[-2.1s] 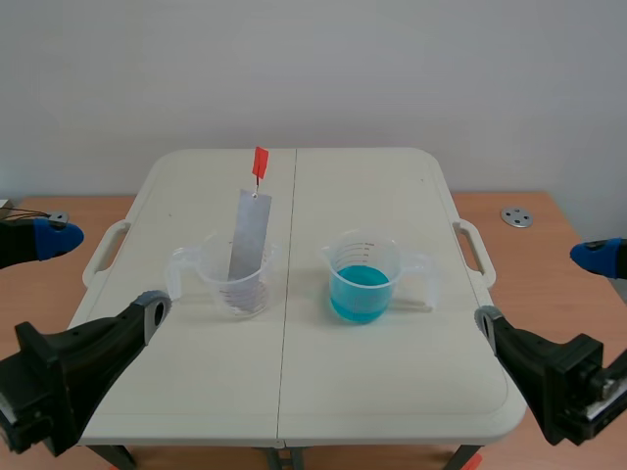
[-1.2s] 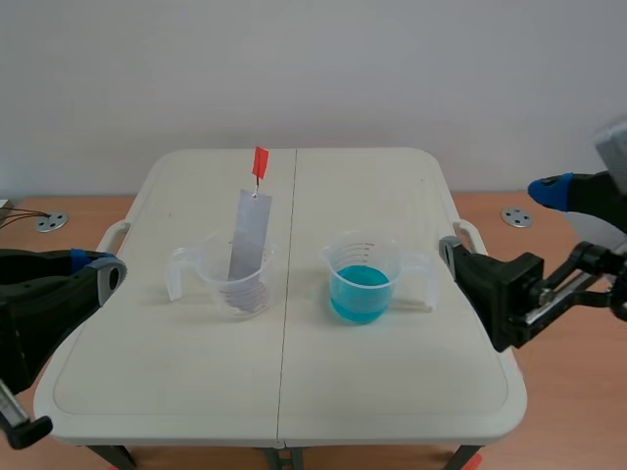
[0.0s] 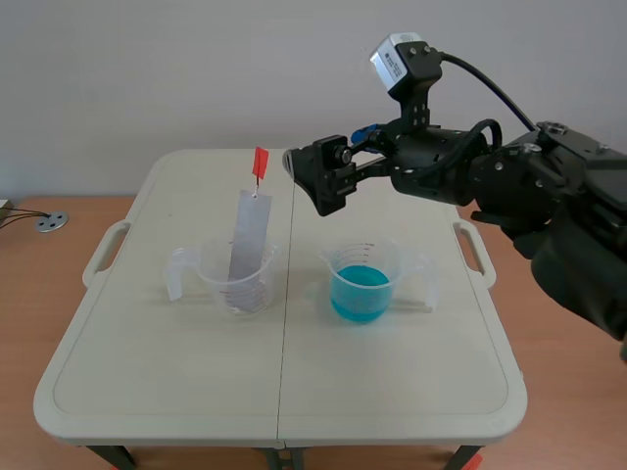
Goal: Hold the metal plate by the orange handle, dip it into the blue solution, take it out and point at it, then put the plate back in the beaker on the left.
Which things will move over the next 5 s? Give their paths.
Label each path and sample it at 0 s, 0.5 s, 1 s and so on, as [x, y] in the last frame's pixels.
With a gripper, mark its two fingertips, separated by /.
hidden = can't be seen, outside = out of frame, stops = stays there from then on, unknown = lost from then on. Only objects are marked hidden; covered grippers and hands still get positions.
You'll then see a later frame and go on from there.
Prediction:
metal plate with orange handle: [249, 239] [249, 239] [249, 239] [248, 239] [247, 239] [244, 237] [239, 231] [233, 225] [232, 209] [235, 179] [238, 149]
robot's right gripper: [291, 156]/[353, 139] [232, 157]/[294, 142] [216, 174]/[278, 164] [228, 170]/[269, 162] [240, 166]/[258, 162] [248, 160]/[249, 160] [236, 159]/[237, 159] [222, 153]/[224, 152] [210, 151]/[211, 150] [205, 97]/[206, 95] [201, 36]/[203, 34]

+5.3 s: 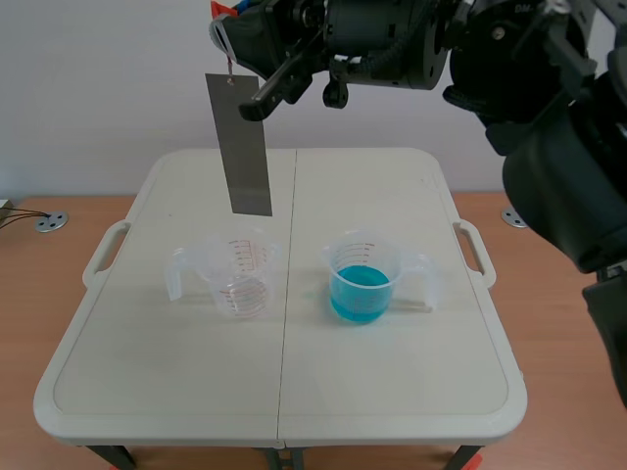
metal plate with orange handle: [240, 131] [294, 119] [341, 125] [376, 139] [376, 141] [375, 142] [375, 142] [375, 142] [375, 142] [375, 142] [376, 150]
robot's left gripper: outside [31, 399]/[31, 399] [55, 331]/[55, 331] [153, 258]/[153, 258] [235, 240]/[235, 240] [314, 229]/[314, 229] [327, 221]/[327, 221] [327, 222]/[327, 222] [222, 261]/[222, 261] [51, 371]/[51, 371] outside
robot's right gripper: [221, 28]/[223, 26] outside [371, 21]/[373, 20] [385, 36]/[387, 35] stops

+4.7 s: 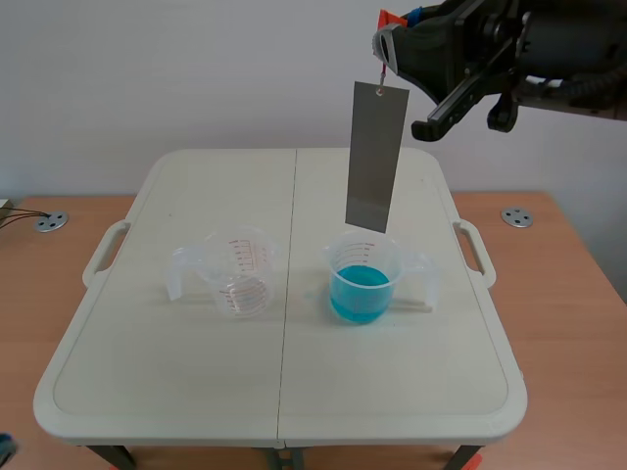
metal plate with orange handle: [375, 142] [377, 156] [381, 170] [378, 200] [376, 233] [377, 246] [379, 245] [379, 245] [379, 245] [379, 245] [380, 237]
robot's left gripper: [5, 448]/[5, 448] outside outside outside stops
robot's right gripper: [385, 39]/[387, 38] [389, 59]/[390, 58] [394, 84]/[395, 82] [382, 120]/[384, 119] [385, 172]/[387, 171] [391, 185]/[393, 184] stops

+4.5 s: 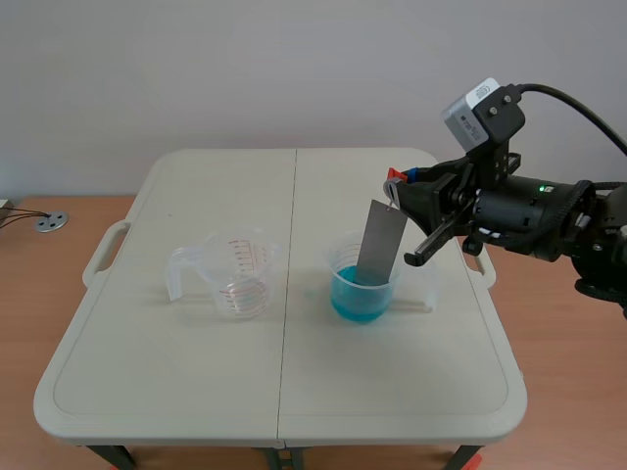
metal plate with orange handle: [379, 245] [380, 237] [377, 224] [368, 203] [362, 182] [361, 162] [360, 141] [361, 131] stops
robot's left gripper: outside outside outside outside [1, 366]/[1, 366] [132, 266]/[132, 266] [245, 222]/[245, 222] [263, 214]/[263, 214] [264, 206]/[264, 206] [271, 213]/[271, 213] [272, 214]/[272, 214]
robot's right gripper: [392, 186]/[393, 185] [391, 184]/[393, 183] [383, 152]/[385, 151] [375, 129]/[376, 128] [364, 92]/[365, 90] [376, 41]/[377, 40] [369, 23]/[371, 21] stops

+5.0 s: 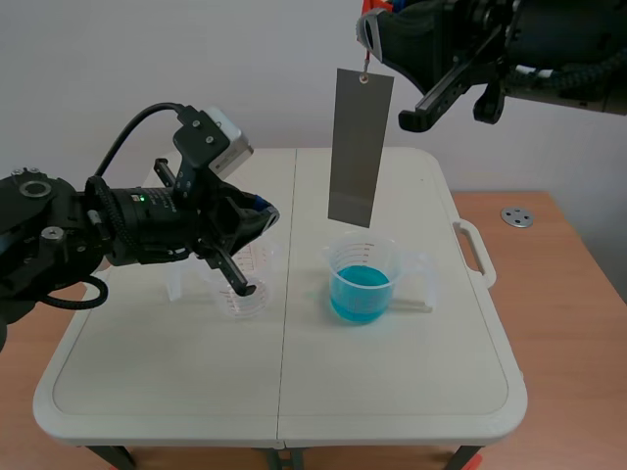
metal plate with orange handle: [360, 132] [346, 118] [333, 104] [299, 100] [234, 114] [204, 138] [196, 153] [206, 176] [216, 209] [222, 236] [227, 246]
robot's left gripper: [272, 214]/[272, 214] [179, 239]/[179, 239] outside outside outside outside outside stops
robot's right gripper: [369, 25]/[371, 23] [369, 25]/[371, 23] outside outside outside [184, 32]/[185, 31] [167, 49]/[168, 48] [184, 83]/[186, 82] [204, 129]/[206, 128] [206, 173]/[208, 172] [211, 182]/[213, 181]

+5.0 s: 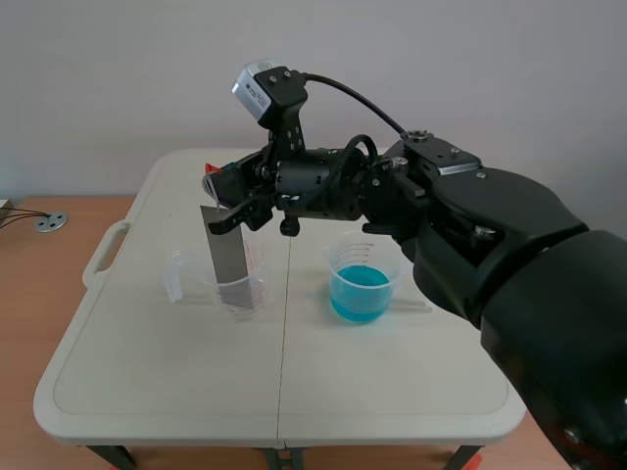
metal plate with orange handle: [227, 246] [242, 243] [251, 241] stops
robot's left gripper: outside outside outside outside outside/[70, 261] [95, 192]/[179, 255] [108, 195]/[190, 261] stops
robot's right gripper: [211, 182]/[213, 181] [202, 193]/[256, 166] [235, 143]/[300, 121] [308, 188]/[375, 146] [393, 243]/[460, 191] [423, 259]/[495, 200] [423, 268]/[495, 208] stops

